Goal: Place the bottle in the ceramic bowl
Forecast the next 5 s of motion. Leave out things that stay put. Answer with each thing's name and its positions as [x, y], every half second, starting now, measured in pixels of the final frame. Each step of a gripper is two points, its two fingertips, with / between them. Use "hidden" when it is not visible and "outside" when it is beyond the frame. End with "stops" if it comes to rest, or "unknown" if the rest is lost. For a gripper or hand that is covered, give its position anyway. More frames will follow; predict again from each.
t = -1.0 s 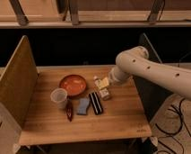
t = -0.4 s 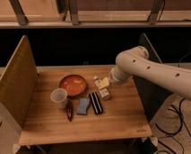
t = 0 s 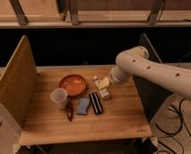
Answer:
small white-capped bottle: [102, 89] [102, 89] [102, 89] [102, 89] [102, 89] [102, 89] [102, 89] [102, 89] [102, 89] [100, 88] [100, 82]
robot's right gripper: [100, 89]/[119, 84] [100, 89]/[119, 84] [100, 89]/[119, 84] [99, 79]/[116, 71] [99, 78]/[116, 70] [101, 80]/[117, 72] [93, 85]/[110, 78] [93, 89]/[109, 83] [92, 90]/[107, 85] [94, 90]/[102, 86] [98, 81]/[99, 81]

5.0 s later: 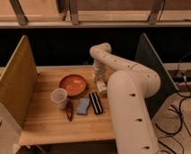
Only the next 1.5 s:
small white-capped bottle: [100, 82] [90, 66] [78, 71] [78, 71]
robot's right gripper: [98, 81]/[99, 81] [88, 64]/[89, 64] [77, 70]/[78, 69] [73, 72]/[80, 68]

